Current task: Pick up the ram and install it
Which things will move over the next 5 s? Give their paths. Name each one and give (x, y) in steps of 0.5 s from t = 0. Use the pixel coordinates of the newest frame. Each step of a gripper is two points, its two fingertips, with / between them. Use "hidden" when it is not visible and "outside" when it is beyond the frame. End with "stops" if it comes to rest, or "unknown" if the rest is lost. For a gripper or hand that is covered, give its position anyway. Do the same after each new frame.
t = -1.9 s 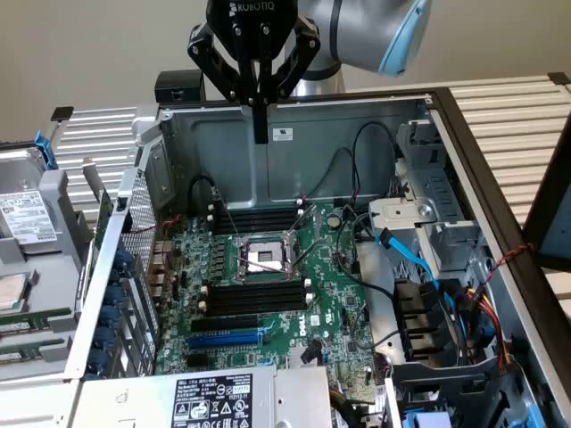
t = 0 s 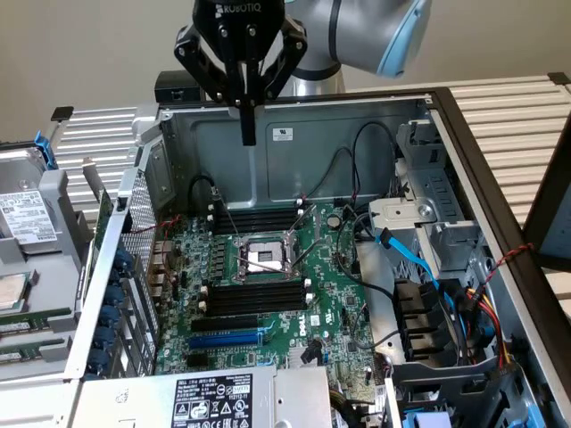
black two-finger gripper: (245, 145)/(252, 145) (224, 147)/(232, 147) (203, 149)/(211, 149) (182, 151)/(191, 151) (160, 153)/(170, 153) (136, 155)/(147, 155) (112, 158)/(125, 157) (88, 160)/(103, 159) (64, 162)/(81, 161) (42, 165)/(59, 164) (20, 167)/(37, 166)

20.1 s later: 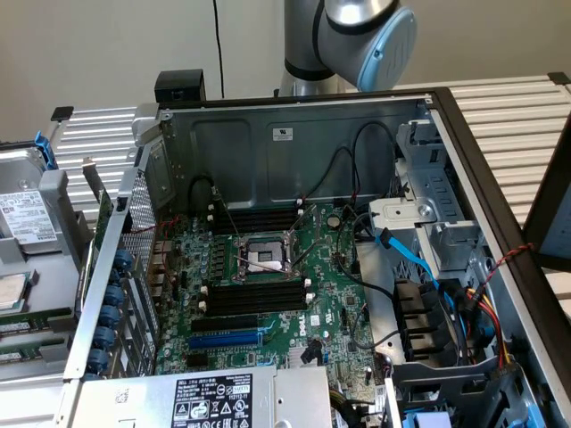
black two-finger gripper: outside outside outside outside outside (1, 306)/(2, 291) (2, 315)/(6, 300) (5, 320)/(9, 305) (8, 325)/(12, 310) (11, 332)/(14, 316) (14, 338)/(17, 322)

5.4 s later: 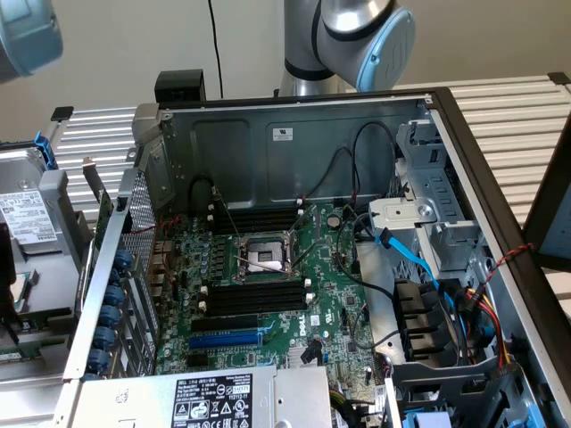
black two-finger gripper: (17, 343)/(19, 326) (18, 346)/(19, 328) (20, 350)/(20, 329) (21, 353)/(20, 331) (21, 355)/(20, 332) (21, 356)/(20, 333) (21, 356)/(20, 334) stops

